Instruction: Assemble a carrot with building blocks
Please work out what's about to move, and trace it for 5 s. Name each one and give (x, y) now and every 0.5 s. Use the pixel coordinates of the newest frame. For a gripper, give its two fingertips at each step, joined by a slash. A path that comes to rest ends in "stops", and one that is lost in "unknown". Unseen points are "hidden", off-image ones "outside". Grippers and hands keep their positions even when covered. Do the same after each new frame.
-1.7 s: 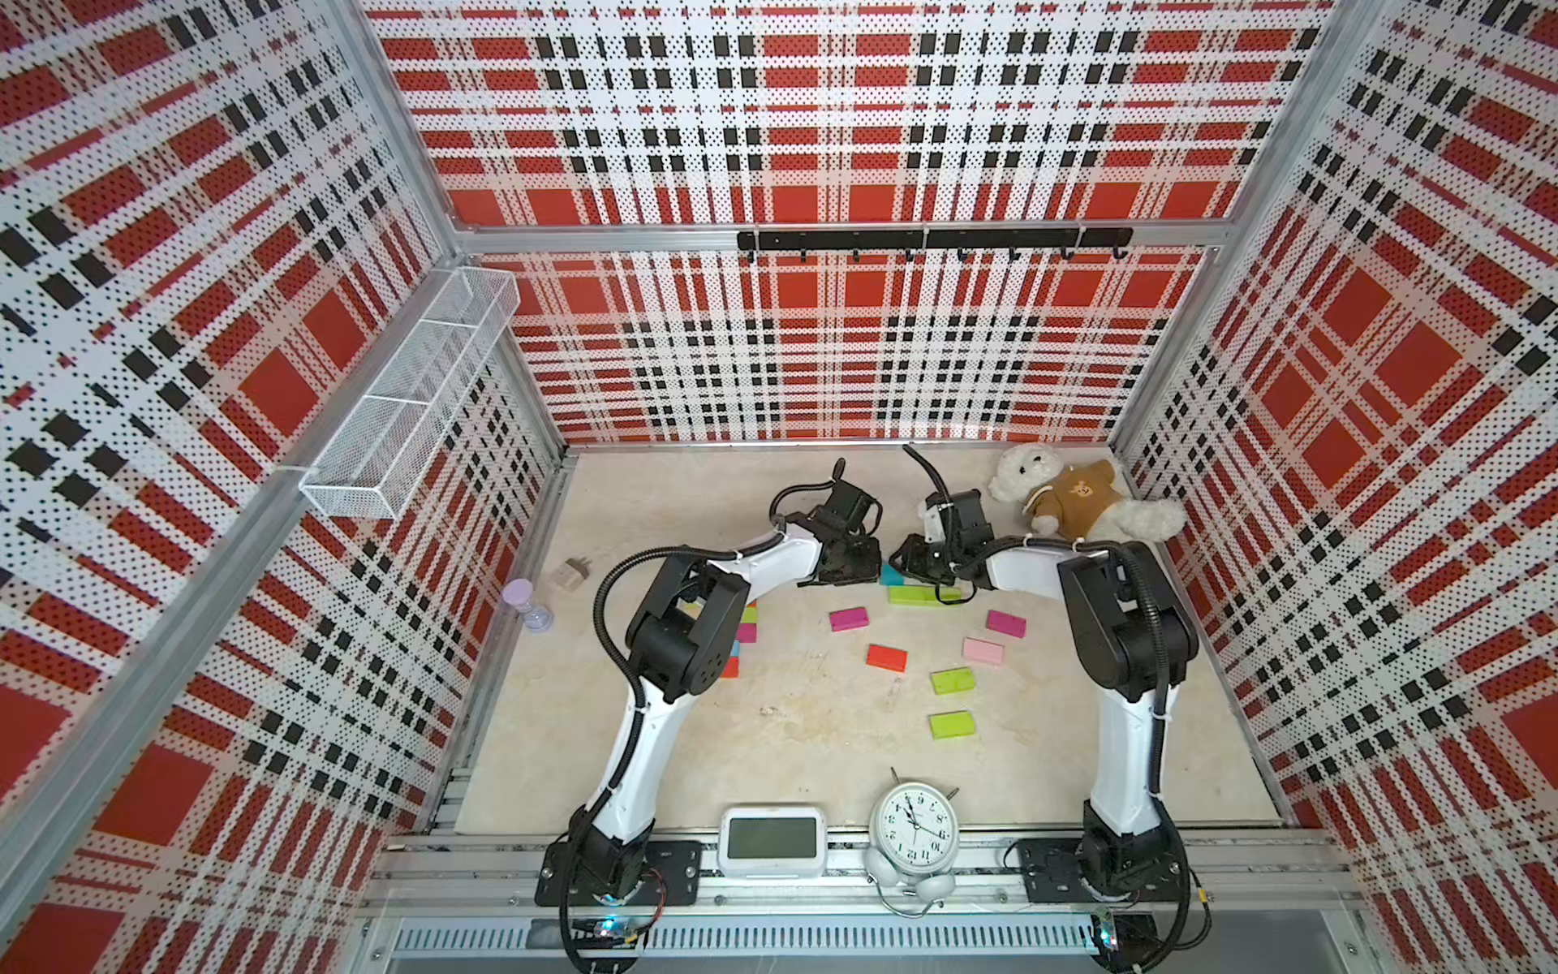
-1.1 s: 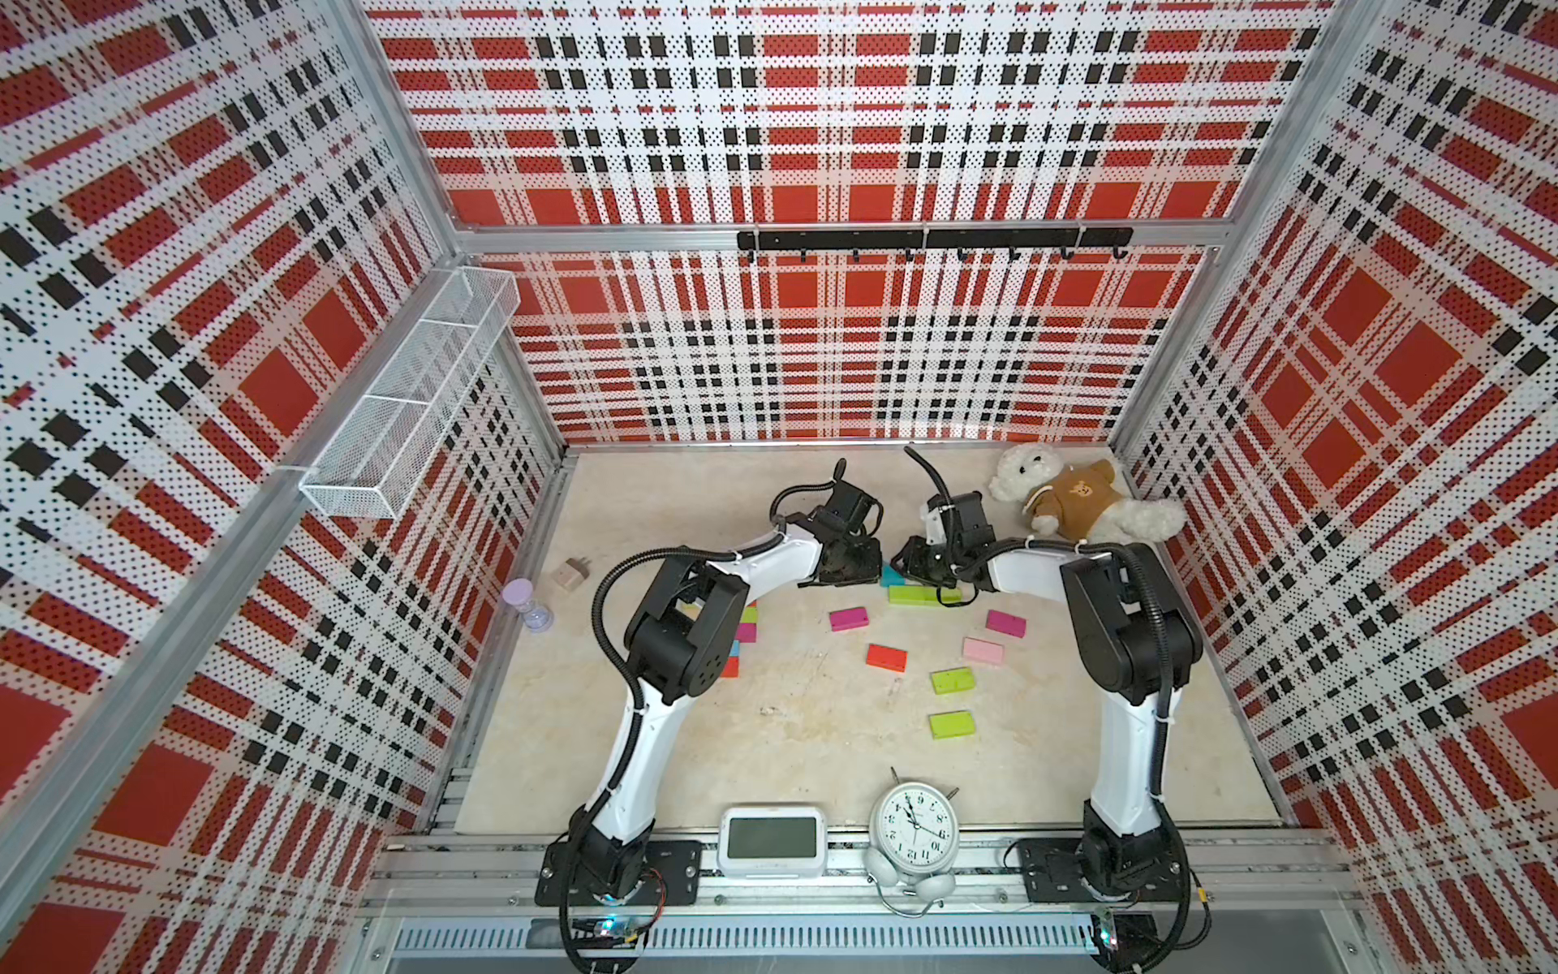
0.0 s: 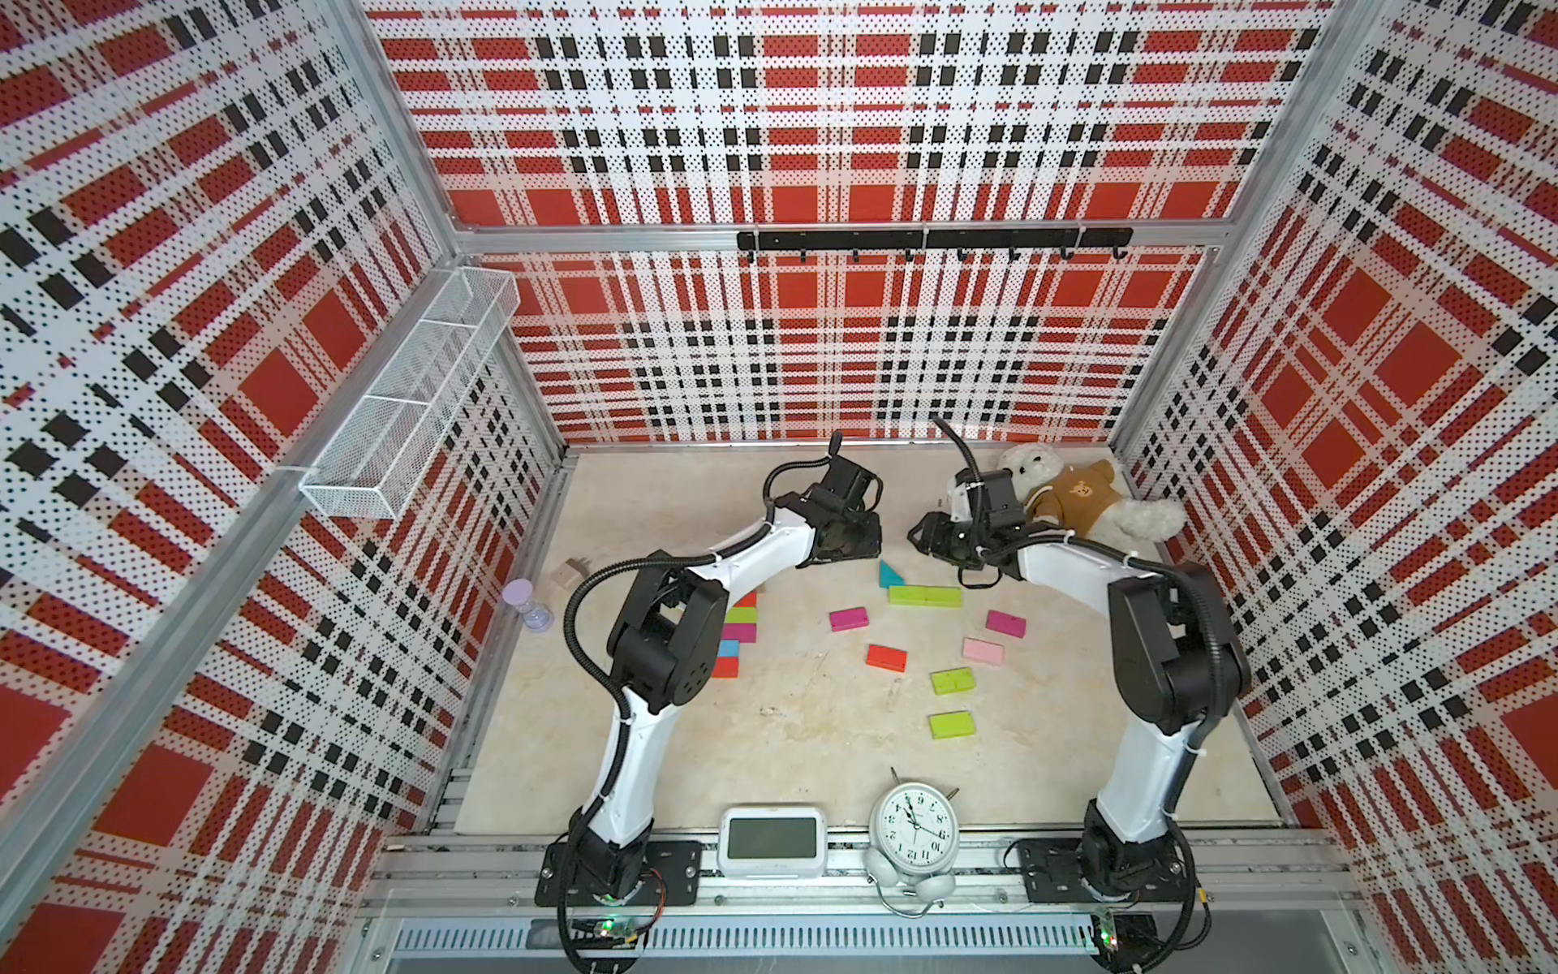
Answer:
robot's left gripper: (861, 546)/(880, 544) (881, 520)/(912, 518) (865, 549)/(895, 547) (863, 550)/(893, 548) (862, 551)/(892, 548) (862, 552)/(892, 549) (868, 555)/(898, 553) stops
robot's right gripper: (909, 535)/(931, 544) (969, 524)/(1005, 537) (962, 543)/(987, 552) (952, 549)/(974, 555) (953, 553)/(971, 558) (952, 564)/(970, 569) (953, 561)/(971, 566) (961, 561)/(973, 564) (980, 560)/(982, 561) stops

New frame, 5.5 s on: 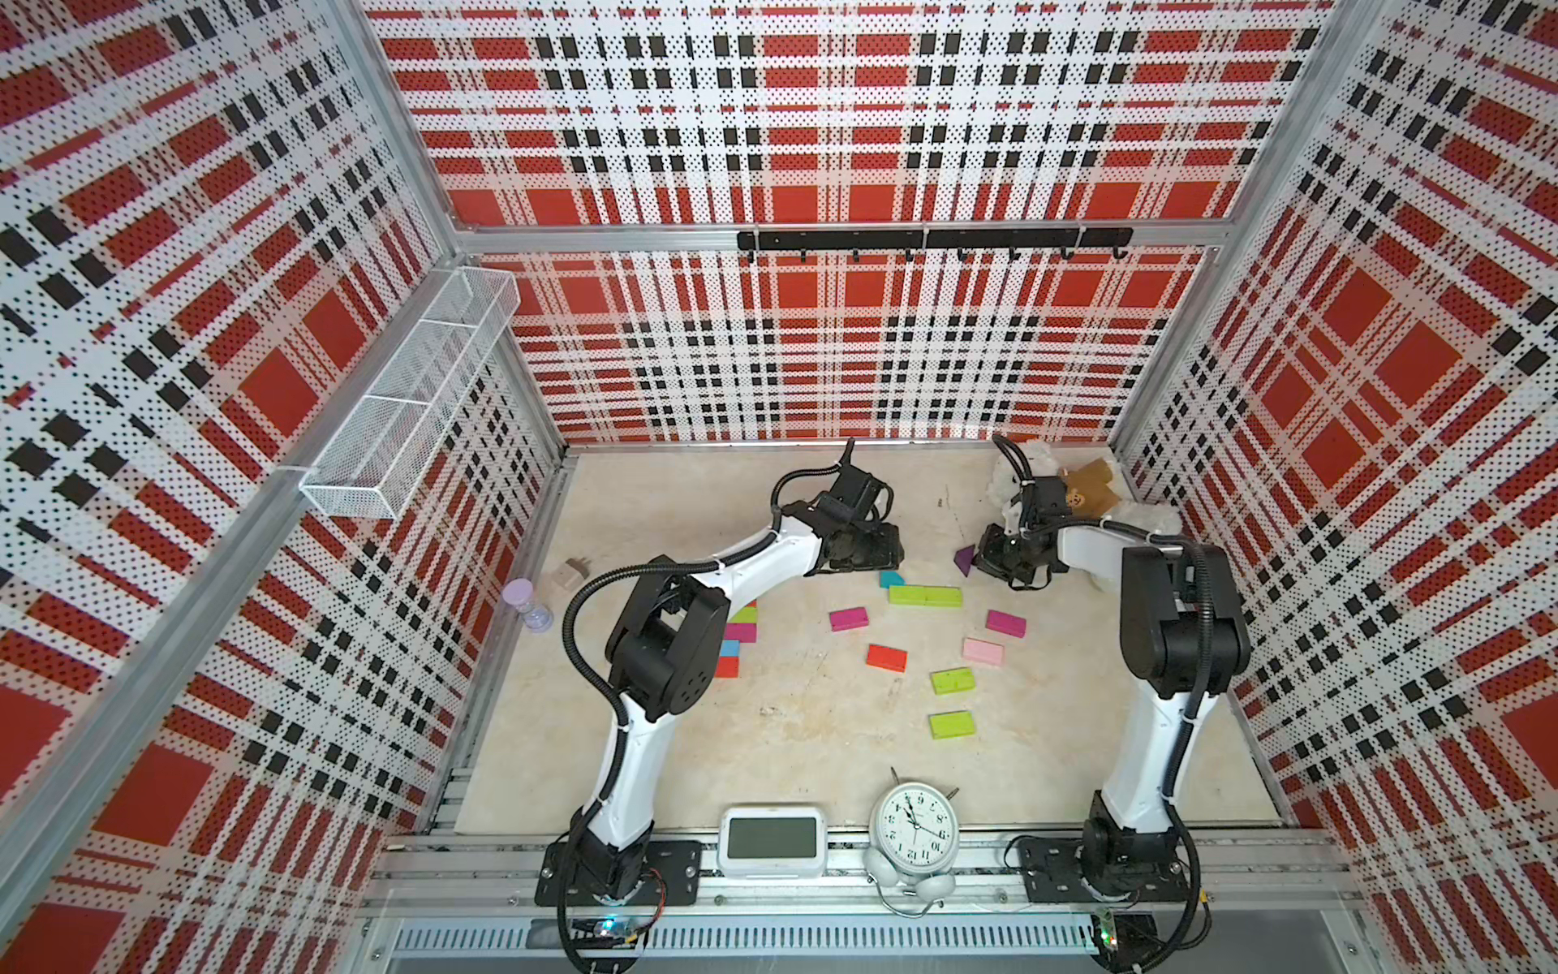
robot's left gripper: (875, 557)/(905, 556) (875, 557)/(905, 556) (874, 557)/(904, 555) (874, 557)/(904, 555) (896, 544)/(925, 542) (906, 559)/(930, 558) (916, 558)/(936, 557) (931, 559)/(946, 559) stops
robot's right gripper: (971, 561)/(977, 564) (948, 568)/(954, 571) (961, 523)/(966, 525) (963, 531)/(967, 533) (963, 560)/(967, 562) (953, 559)/(957, 561) (945, 564)/(949, 566) (967, 543)/(971, 545) (960, 539)/(963, 541) (953, 545)/(955, 547) (950, 560)/(953, 562)

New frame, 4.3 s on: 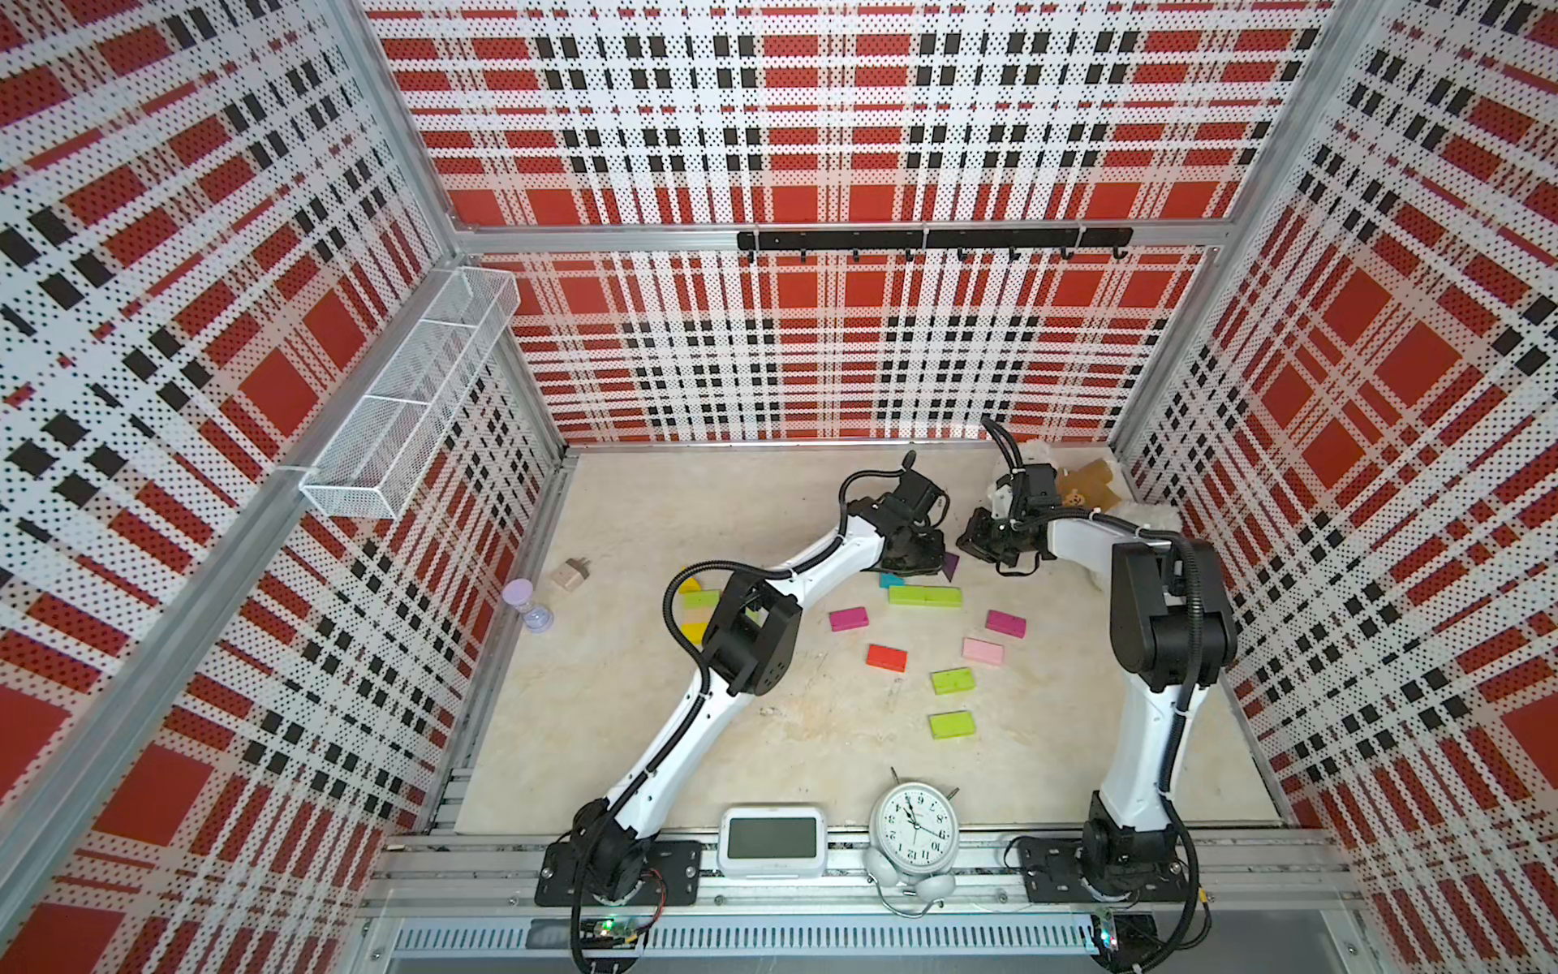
robot's left gripper: (930, 568)/(943, 567) (928, 567)/(941, 566) (931, 566)/(943, 565) (934, 570)/(947, 569) (936, 570)/(949, 569) (938, 570)/(951, 568) (943, 572)/(956, 571) (940, 565)/(954, 563) (882, 523)/(916, 517) (750, 581)/(783, 563) (688, 563)/(718, 540)
robot's right gripper: (955, 542)/(958, 544) (950, 557)/(953, 559) (951, 559)/(953, 560) (952, 558)/(954, 560) (954, 562)/(957, 563) (959, 562)/(961, 564) (960, 563)/(962, 564) (966, 556)/(969, 557) (984, 525)/(1002, 536) (887, 568)/(925, 569) (828, 615)/(875, 603)

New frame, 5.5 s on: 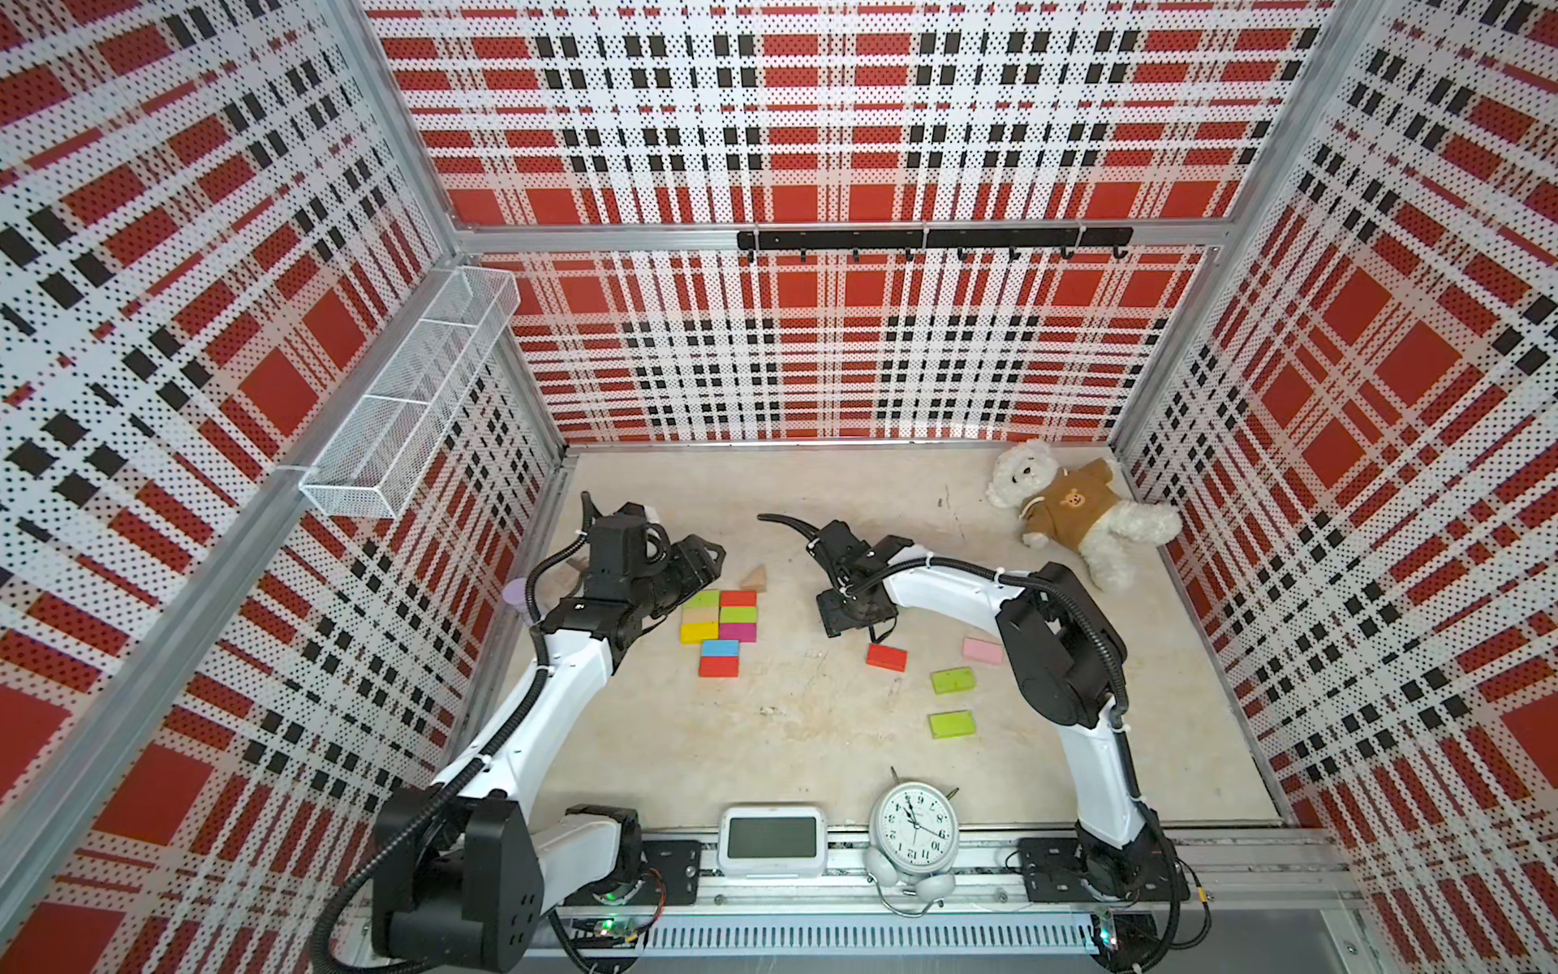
robot's left gripper: (691, 574)/(721, 551) (697, 575)/(726, 553) (723, 577)/(752, 556) (730, 574)/(758, 553) (737, 571)/(766, 551) (741, 569)/(769, 549) (742, 571)/(770, 552) (744, 572)/(772, 552) (746, 571)/(774, 551) (752, 569)/(780, 550) (757, 571)/(786, 552)
robot's right gripper: (831, 624)/(868, 612) (837, 620)/(868, 612) (868, 626)/(902, 626) (891, 627)/(925, 629) (891, 617)/(925, 621) (891, 618)/(924, 623) (892, 614)/(924, 619) (891, 613)/(924, 617) (889, 609)/(926, 614) (887, 605)/(929, 610) (912, 588)/(957, 597)

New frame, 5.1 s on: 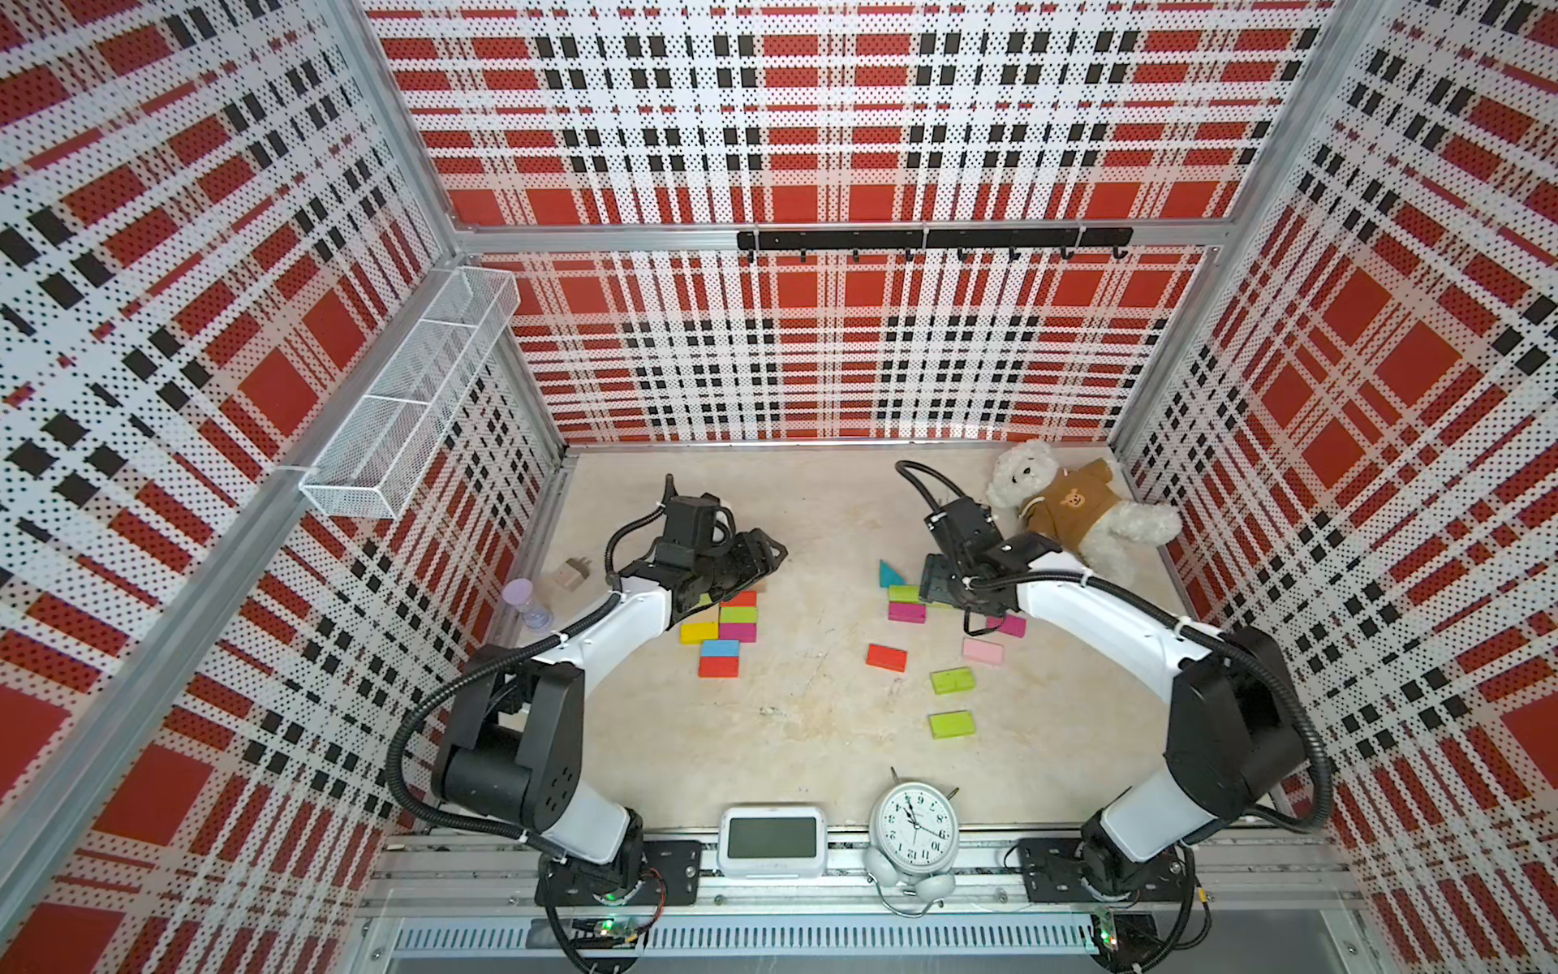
magenta rectangular block: (1005, 623) (1005, 623) hidden hidden hidden hidden hidden hidden hidden (947, 623) (947, 623)
robot's left gripper: (758, 571)/(786, 552) (780, 555)/(810, 539) (783, 558)/(814, 543) (788, 560)/(819, 544) (790, 562)/(822, 547) (793, 564)/(825, 549) (793, 563)/(825, 549) (793, 563)/(825, 549) (793, 563)/(825, 549) (813, 568)/(840, 558) (840, 591)/(862, 585)
robot's right gripper: (931, 585)/(977, 595) (1010, 618)/(1055, 635) (994, 622)/(1038, 637) (986, 616)/(1029, 629) (989, 619)/(1023, 627) (956, 618)/(990, 621) (942, 621)/(976, 623) (932, 620)/(965, 622) (926, 618)/(965, 621) (934, 602)/(966, 604) (940, 631)/(950, 632)

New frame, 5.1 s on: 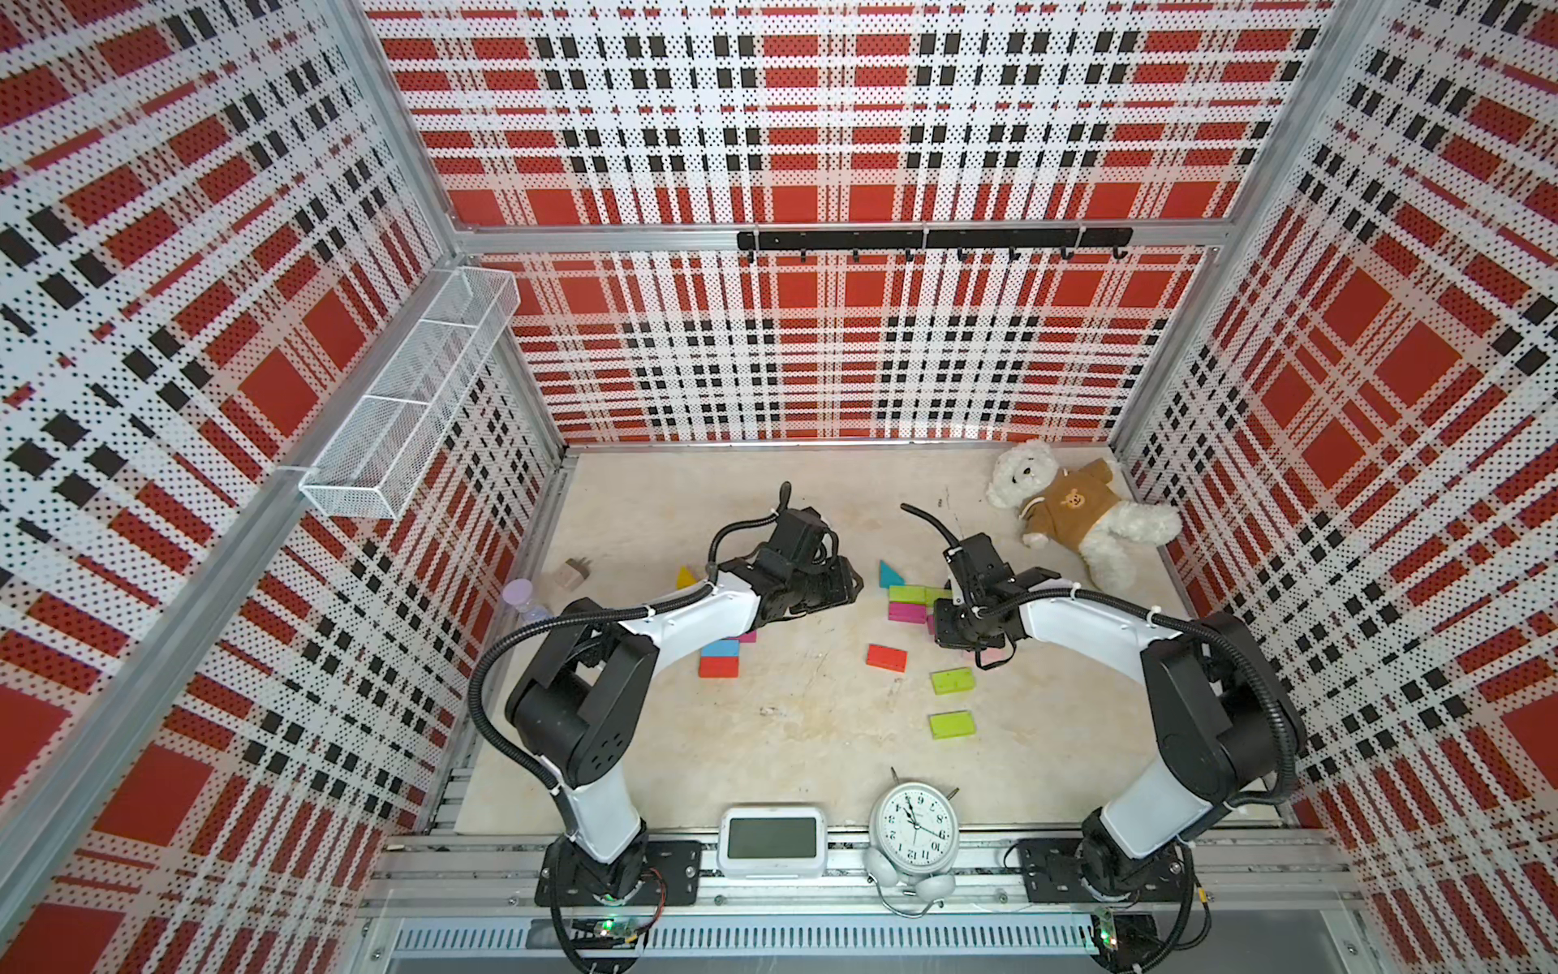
robot's left gripper: (841, 589)/(862, 583) (845, 585)/(866, 579) (850, 586)/(870, 580) (860, 602)/(873, 598) (872, 614)/(883, 612) stops
robot's right gripper: (939, 635)/(949, 636) (935, 639)/(946, 640) (932, 631)/(943, 632) (950, 611)/(962, 613) (973, 617)/(986, 620) (967, 623)/(979, 625) (964, 617)/(976, 619) (963, 616)/(975, 618) (962, 613)/(974, 616) (964, 613)/(977, 616) (976, 615)/(990, 618)

